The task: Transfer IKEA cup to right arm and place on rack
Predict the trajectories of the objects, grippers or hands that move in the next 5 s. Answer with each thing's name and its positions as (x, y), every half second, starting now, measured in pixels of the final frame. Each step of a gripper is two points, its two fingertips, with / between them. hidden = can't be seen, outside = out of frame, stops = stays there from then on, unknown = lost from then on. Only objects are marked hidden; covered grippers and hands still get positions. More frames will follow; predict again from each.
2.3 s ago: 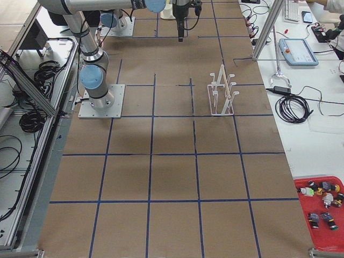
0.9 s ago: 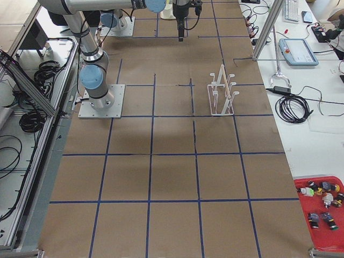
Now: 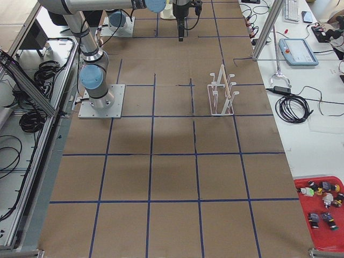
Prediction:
robot's left gripper: outside outside outside outside/(170, 1) (178, 1)/(177, 7) (181, 8)/(181, 13) (182, 8)/(182, 14) (182, 9)/(182, 12) (182, 10)/(182, 10) outside outside
robot's right gripper: (180, 30)/(181, 41) (180, 30)/(181, 41) (180, 30)/(181, 41) (180, 31)/(181, 41) (181, 31)/(181, 41) (181, 31)/(181, 41) (181, 31)/(181, 41) (181, 31)/(181, 42) (181, 31)/(181, 42) (181, 30)/(182, 41) (191, 26)/(191, 39)

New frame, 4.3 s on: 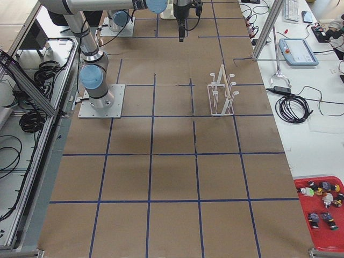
light blue cup: hidden hidden hidden (209, 1) (211, 7) (214, 14) (211, 20) (207, 26) (204, 32) stops
robot's left gripper: (183, 7)/(183, 7) outside outside outside (211, 5)/(211, 5) (210, 16)/(210, 16) (206, 21)/(206, 21) (201, 26)/(201, 27) (198, 29)/(197, 29) stops
robot's right gripper: (181, 31)/(181, 42) (185, 28)/(186, 39) (196, 23)/(195, 37) (199, 11)/(194, 27) (202, 9)/(194, 24) (205, 11)/(196, 25) (205, 16)/(196, 29) (207, 18)/(199, 31) (209, 22)/(201, 34) (207, 26)/(198, 38) (208, 28)/(199, 40)

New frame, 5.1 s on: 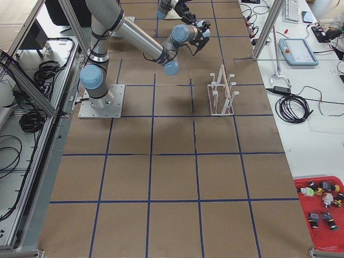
light blue cup: (204, 29) (204, 29) (204, 29) (204, 29) (203, 28) (203, 28) (204, 27) (209, 29) (221, 33) (233, 37) (237, 48)
robot's left gripper: (198, 27)/(198, 27) (198, 28)/(198, 28) (198, 28)/(198, 28) (198, 28)/(197, 28) (198, 28)/(197, 28) (198, 27)/(197, 28) (201, 24)/(194, 26) (201, 20)/(193, 22) (201, 4)/(194, 4) (205, 2)/(201, 2) (209, 8)/(209, 10)
robot's right gripper: (209, 28)/(200, 39) (209, 29)/(200, 40) (209, 29)/(200, 39) (210, 28)/(201, 39) (209, 29)/(202, 37) (208, 28)/(201, 36) (208, 27)/(201, 35) (213, 26)/(208, 35) (226, 29)/(223, 40) (237, 33)/(237, 44) (243, 41)/(247, 50)

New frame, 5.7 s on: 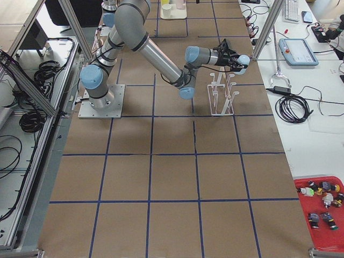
light blue cup: (242, 64) (239, 67) (236, 71) (233, 78) (232, 82) stops
robot's left gripper: outside/(199, 5) outside outside outside outside outside outside/(165, 1) (166, 2)/(166, 7) (168, 7)/(169, 12) (167, 10)/(168, 15) (167, 12)/(167, 16)
robot's right gripper: (245, 57)/(248, 66) (242, 62)/(245, 71) (239, 65)/(242, 74) (237, 64)/(241, 76) (238, 62)/(242, 73) (236, 40)/(245, 51) (230, 24)/(237, 38) (228, 18)/(231, 34) (225, 17)/(222, 33) stops

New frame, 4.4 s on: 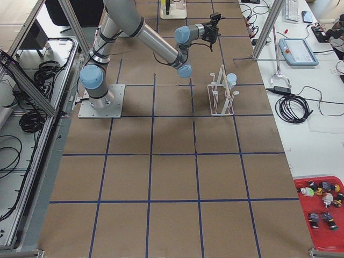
white cup: (167, 10) (167, 9) (167, 8) (167, 7) hidden hidden hidden hidden (213, 13) (213, 16) (212, 18)
robot's left gripper: (168, 10)/(168, 15) (167, 11)/(167, 15) (167, 14)/(167, 15) (168, 10)/(168, 11) outside outside outside (210, 5)/(210, 6) (211, 13)/(211, 13) (208, 20)/(207, 21) (208, 23)/(207, 23)
robot's right gripper: (224, 19)/(220, 34) (224, 19)/(221, 34) (224, 18)/(221, 33) (224, 18)/(221, 33) (224, 18)/(221, 33) (225, 19)/(221, 34) (225, 19)/(220, 34) (223, 18)/(218, 31) (221, 15)/(214, 27) (219, 16)/(211, 28) (216, 16)/(208, 28)

